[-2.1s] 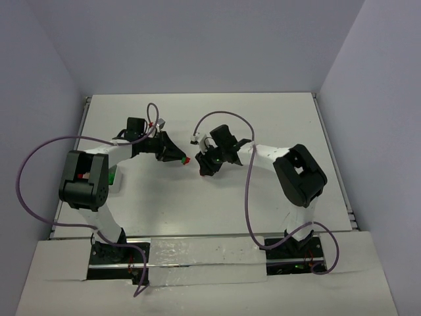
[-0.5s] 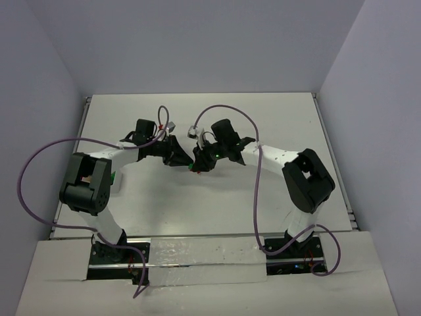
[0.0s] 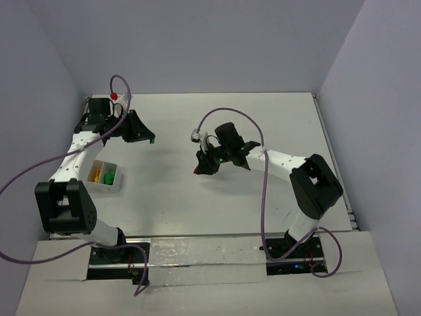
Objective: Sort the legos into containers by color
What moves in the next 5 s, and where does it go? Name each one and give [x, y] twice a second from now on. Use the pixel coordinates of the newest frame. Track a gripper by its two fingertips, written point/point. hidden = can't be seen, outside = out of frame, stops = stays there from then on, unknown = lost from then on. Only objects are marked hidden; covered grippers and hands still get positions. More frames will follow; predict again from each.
green lego brick: [152, 140] hidden hidden hidden hidden hidden hidden hidden hidden [111, 172] [111, 172]
red lego brick: [196, 171] [197, 170] [197, 169] [211, 161] [229, 151] [239, 147] [240, 148] [240, 148] [239, 148] [230, 146] [221, 145]
robot's left gripper: [153, 136]/[154, 136] [113, 163]/[116, 164] [105, 171]/[108, 172] [102, 165]/[113, 170] [149, 145]/[157, 150] [193, 170]/[200, 176] [194, 167]/[200, 173] [198, 169]/[199, 170] [184, 161]/[185, 162] [120, 156]/[121, 156] [91, 168]/[93, 168]
robot's right gripper: [195, 172]/[197, 169] [197, 171]/[199, 168] [197, 170]/[198, 167] [198, 169]/[200, 166] [221, 150]/[224, 148] [241, 147]/[243, 146] [241, 148]/[243, 147] [241, 148]/[243, 147] [240, 148]/[243, 147] [229, 146]/[232, 144] [220, 147]/[223, 145]

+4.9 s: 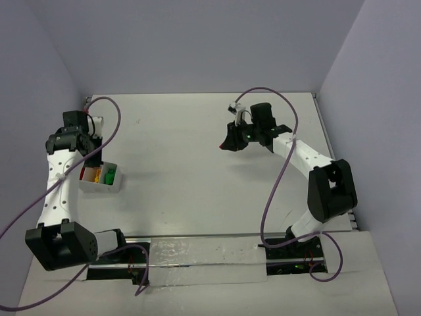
red lego brick: [222, 146] [216, 141] [214, 142] [213, 143] [213, 143] [213, 143] [209, 142] [196, 144] [186, 145] [183, 146] [182, 146]
small red lego piece: hidden hidden [72, 182] [72, 178] [70, 176] [70, 174] [70, 173] hidden [70, 172] stops
robot's left gripper: [96, 166]/[98, 166] [80, 173]/[82, 173] [71, 181]/[72, 181] [75, 175]/[77, 175] [74, 174]/[75, 174] [69, 171]/[75, 171] [66, 162]/[79, 162] [133, 150]/[138, 155] [164, 153]/[167, 159] [174, 144]/[177, 150] [181, 146]/[183, 152]
robot's right gripper: [221, 147]/[224, 145] [216, 141]/[219, 139] [213, 143]/[216, 141] [213, 143]/[216, 142] [213, 144]/[216, 142] [213, 144]/[216, 142] [211, 142]/[213, 140] [193, 144]/[193, 143] [186, 144]/[186, 144] [183, 147]/[183, 148] [182, 147]/[182, 148]

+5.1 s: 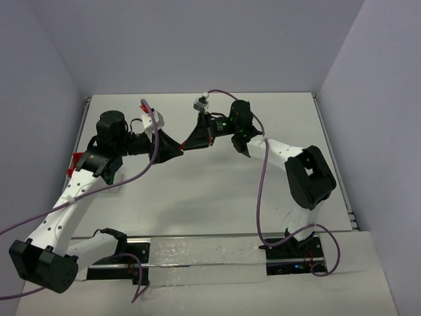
red lego brick: [182, 146] [182, 145] [182, 145] [182, 145] [182, 145] [182, 144] [183, 143] [184, 142] [183, 145] [185, 148] [159, 147]
robot's left gripper: [182, 146]/[184, 152] [183, 145]/[184, 149] [183, 143]/[185, 148] [182, 143]/[184, 149] [182, 143]/[184, 151] [178, 150]/[181, 157] [177, 148]/[181, 158] [180, 143]/[184, 153] [183, 144]/[186, 151] [183, 145]/[184, 147] [156, 148]/[157, 149]
robot's right gripper: [182, 147]/[182, 148] [182, 146]/[182, 147] [182, 146]/[182, 147] [182, 146]/[182, 147] [182, 145]/[182, 146] [184, 143]/[183, 144] [185, 140]/[185, 142] [184, 142]/[184, 143] [183, 146]/[183, 147] [183, 146]/[183, 149] [192, 132]/[195, 140]

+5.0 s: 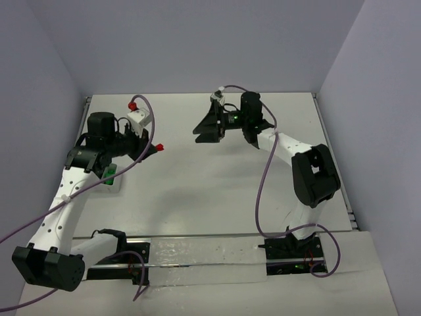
red lego brick: [159, 147] [117, 159] hidden hidden [71, 167] [71, 167] [71, 167] [72, 167] [72, 166] hidden hidden
robot's left gripper: [156, 148]/[157, 149] [112, 162]/[114, 162] [86, 153]/[88, 154] [71, 163]/[72, 164] [67, 163]/[69, 164] [69, 162]/[71, 163] [71, 163]/[72, 163] [69, 162]/[78, 165] [66, 142]/[84, 147] [146, 115]/[165, 126] [165, 124]/[182, 130]
robot's right gripper: [192, 132]/[195, 140] [197, 136]/[206, 139] [196, 137]/[206, 139] [195, 139]/[206, 140] [193, 144]/[204, 143] [193, 143]/[204, 143] [193, 144]/[204, 144] [193, 144]/[204, 144] [192, 143]/[204, 142] [205, 131]/[221, 124] [235, 135]/[254, 130]

